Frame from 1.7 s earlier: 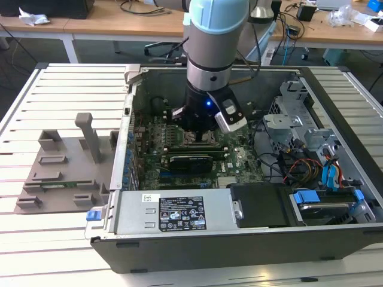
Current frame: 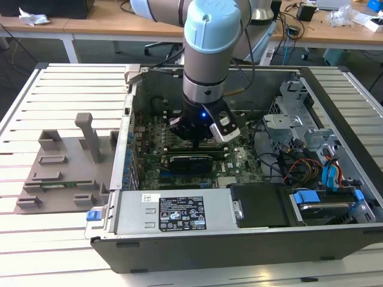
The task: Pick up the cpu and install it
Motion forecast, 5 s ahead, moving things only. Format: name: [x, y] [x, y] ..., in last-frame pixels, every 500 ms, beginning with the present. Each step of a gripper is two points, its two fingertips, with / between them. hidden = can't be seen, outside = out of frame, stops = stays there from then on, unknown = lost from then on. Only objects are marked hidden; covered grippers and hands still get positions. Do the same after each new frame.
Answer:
gripper: [195, 147]/[194, 147] [187, 147]/[187, 147] [181, 146]/[181, 146] [181, 146]/[181, 146] [181, 146]/[181, 146] [181, 144]/[181, 144] [185, 143]/[184, 143] [189, 141]/[189, 141] [193, 140]/[192, 140] [196, 138]/[196, 138] [199, 137]/[199, 137]

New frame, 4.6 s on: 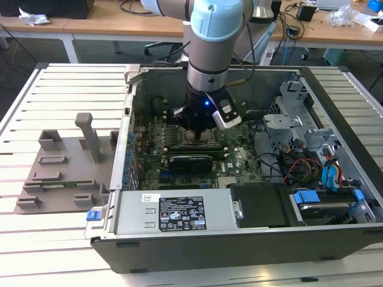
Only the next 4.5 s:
gripper: [197, 138]/[197, 138] [200, 136]/[200, 136] [203, 135]/[203, 135] [207, 133]/[207, 133] [209, 131]/[209, 131] [210, 124]/[210, 124] [211, 123]/[211, 123] [212, 119]/[212, 119] [213, 115]/[213, 115] [213, 113]/[213, 113]

